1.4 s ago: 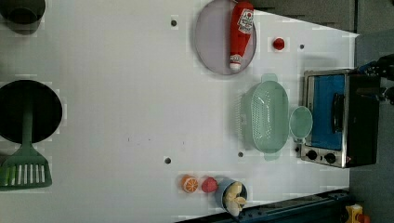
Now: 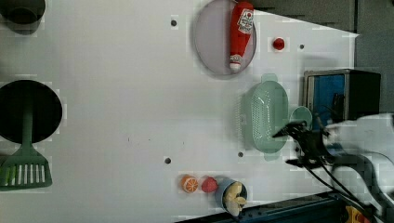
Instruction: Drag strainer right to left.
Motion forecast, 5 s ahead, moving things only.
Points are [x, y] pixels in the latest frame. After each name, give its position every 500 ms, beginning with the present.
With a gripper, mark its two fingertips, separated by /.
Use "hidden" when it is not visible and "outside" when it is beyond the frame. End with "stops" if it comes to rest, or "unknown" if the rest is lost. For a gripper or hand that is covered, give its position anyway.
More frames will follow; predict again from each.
green oval strainer: [266, 117] [266, 117] [266, 117] [262, 115] [251, 117] [240, 118] [223, 115] [203, 112] [183, 113] [166, 115] [160, 116]
black robot gripper: [273, 136]/[286, 162] [258, 109]/[264, 135] [253, 105]/[255, 130] [247, 106]/[248, 130] [236, 109]/[237, 134] [224, 106]/[223, 134] [206, 103]/[205, 131] [183, 99]/[183, 129] [161, 101]/[163, 132] [141, 104]/[143, 136] [149, 103]/[155, 135]

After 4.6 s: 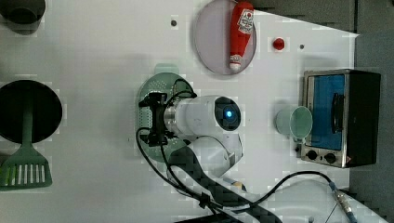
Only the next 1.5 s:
green oval strainer: [164, 116] [159, 116] [155, 117] [153, 117]
black robot gripper: [139, 104]/[141, 136] [150, 103]/[156, 135] [161, 102]/[172, 134] [167, 102]/[180, 134]

